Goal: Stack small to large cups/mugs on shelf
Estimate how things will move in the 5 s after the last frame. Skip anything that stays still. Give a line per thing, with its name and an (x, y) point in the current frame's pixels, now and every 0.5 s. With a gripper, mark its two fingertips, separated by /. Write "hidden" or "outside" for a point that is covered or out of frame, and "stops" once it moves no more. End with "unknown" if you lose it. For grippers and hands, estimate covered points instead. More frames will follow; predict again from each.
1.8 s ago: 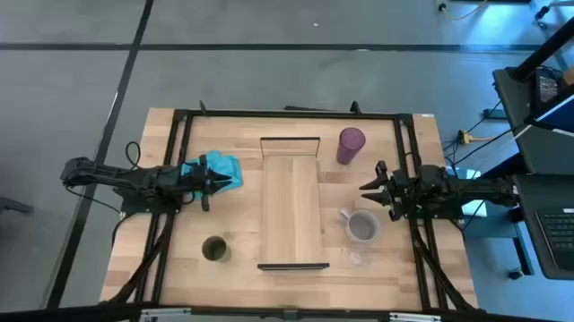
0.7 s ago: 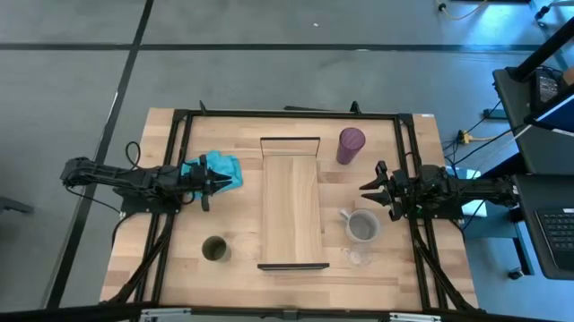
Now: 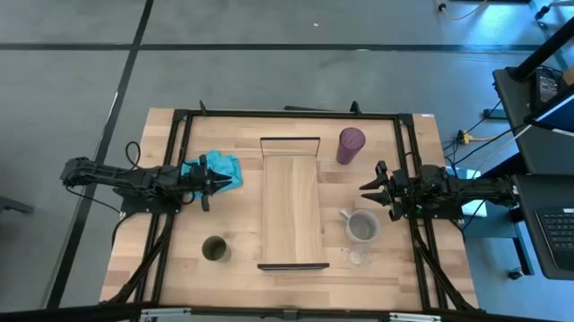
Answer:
robot's left gripper: (232, 179)/(232, 182) (232, 179)/(232, 182) (232, 179)/(232, 182) (232, 179)/(232, 182) (231, 174)/(232, 177) (230, 171)/(231, 174) (230, 169)/(230, 172) (229, 167)/(230, 170) (229, 166)/(229, 168) stops
robot's right gripper: (362, 195)/(360, 189) (362, 195)/(360, 189) (362, 195)/(360, 189) (362, 195)/(360, 189) (362, 195)/(360, 189) (366, 172)/(365, 166) (388, 160)/(388, 153) (393, 158)/(393, 151) (404, 145)/(404, 138) (388, 137)/(391, 134) (375, 137)/(379, 133)

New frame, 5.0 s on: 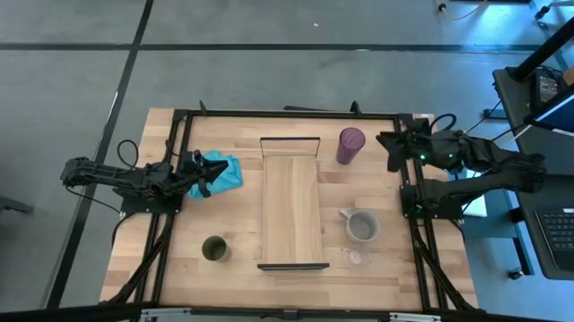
purple plastic cup: (351, 146) (351, 146) (351, 146) (351, 146) (351, 146) (351, 146) (351, 146) (351, 146) (349, 147) (349, 145) (338, 156)
robot's right gripper: (375, 137)/(379, 133) (370, 133)/(373, 130) (379, 117)/(385, 115) (373, 122)/(379, 120) (361, 128)/(370, 125) (356, 139)/(365, 135) (357, 139)/(366, 135) (356, 143)/(363, 140) (358, 139)/(359, 139) (357, 135)/(357, 134) (345, 146)/(345, 145)

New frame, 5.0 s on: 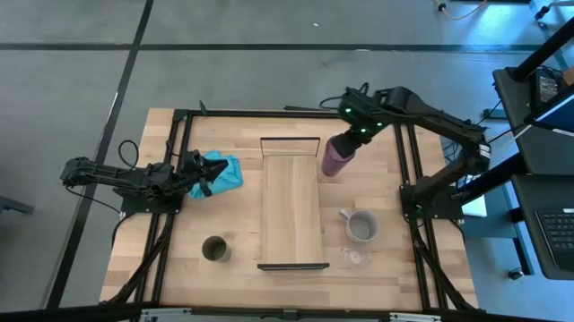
purple plastic cup: (338, 156) (303, 156) (294, 160) stops
robot's left gripper: (227, 161)/(228, 163) (227, 160)/(227, 162) (227, 160)/(228, 162) (227, 160)/(228, 162) (227, 160)/(228, 163) (227, 161)/(228, 163) (227, 161)/(228, 163) (227, 160)/(228, 162) (226, 157)/(226, 159) (218, 172)/(218, 175) (208, 212)/(207, 214)
robot's right gripper: (345, 146)/(345, 145) (309, 144)/(309, 144) (300, 148)/(301, 148) (299, 149)/(300, 148) (296, 146)/(297, 145) (296, 149)/(297, 148) (296, 148)/(299, 144) (297, 140)/(301, 135) (306, 140)/(309, 134) (318, 125)/(323, 119) (327, 122)/(334, 115)

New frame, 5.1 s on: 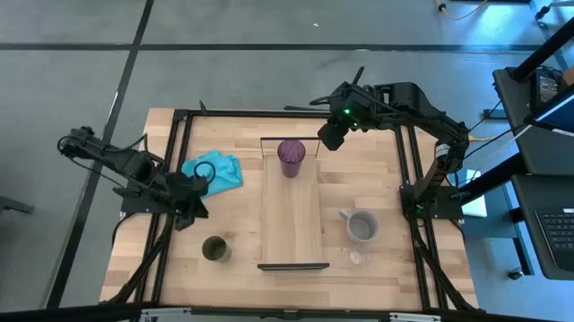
olive green cup: (216, 249) (216, 249) (216, 249) (216, 249) (217, 247) (218, 245) (223, 229) (240, 195) (259, 180) (271, 184) (281, 184)
robot's left gripper: (209, 215)/(209, 218) (213, 230)/(213, 233) (210, 234)/(210, 237) (211, 234)/(211, 238) (213, 236)/(214, 240) (213, 237)/(213, 238) (215, 215)/(215, 215) (242, 173)/(242, 173) (259, 160)/(259, 161) (274, 170)/(274, 170) (278, 170)/(278, 170)
robot's right gripper: (328, 120)/(336, 112) (329, 111)/(340, 99) (325, 111)/(335, 98) (325, 111)/(335, 98) (325, 111)/(335, 98) (327, 108)/(337, 95) (334, 109)/(344, 97) (356, 97)/(369, 85) (363, 97)/(377, 87) stops

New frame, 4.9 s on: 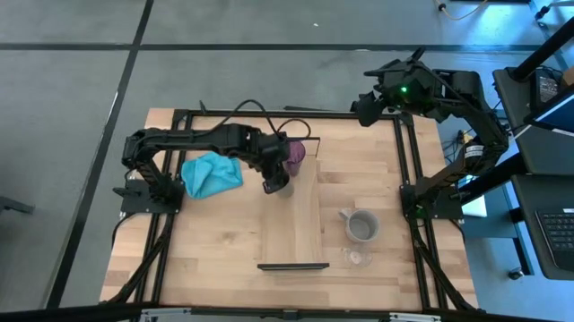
robot's left gripper: (278, 170)/(278, 170) (280, 172)/(280, 172) (283, 175)/(283, 175) (284, 175)/(284, 176) (285, 175)/(286, 177) (284, 170)/(285, 172) (275, 176)/(276, 178) (271, 189)/(271, 189) (275, 198)/(275, 198) (277, 191)/(277, 191) (279, 194)/(279, 194)
robot's right gripper: (359, 96)/(373, 88) (358, 97)/(373, 90) (359, 96)/(373, 89) (359, 96)/(373, 88) (359, 96)/(374, 88) (360, 96)/(374, 89) (361, 99)/(375, 91) (360, 99)/(374, 91) (338, 124)/(351, 116) (326, 140)/(339, 131) (327, 138)/(340, 129)

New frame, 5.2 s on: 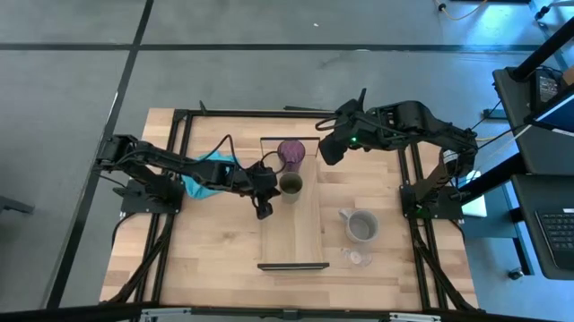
robot's left gripper: (280, 193)/(280, 194) (280, 192)/(280, 192) (275, 194)/(275, 194) (266, 186)/(266, 186) (253, 181)/(253, 181) (247, 182)/(247, 182) stops
robot's right gripper: (327, 138)/(340, 129) (327, 138)/(340, 130) (327, 138)/(340, 129) (319, 154)/(329, 143) (305, 166)/(314, 156) (329, 188)/(343, 183) (353, 235)/(368, 235) (352, 231)/(368, 231) (328, 185)/(342, 178) (330, 168)/(338, 156) (346, 172)/(353, 160)

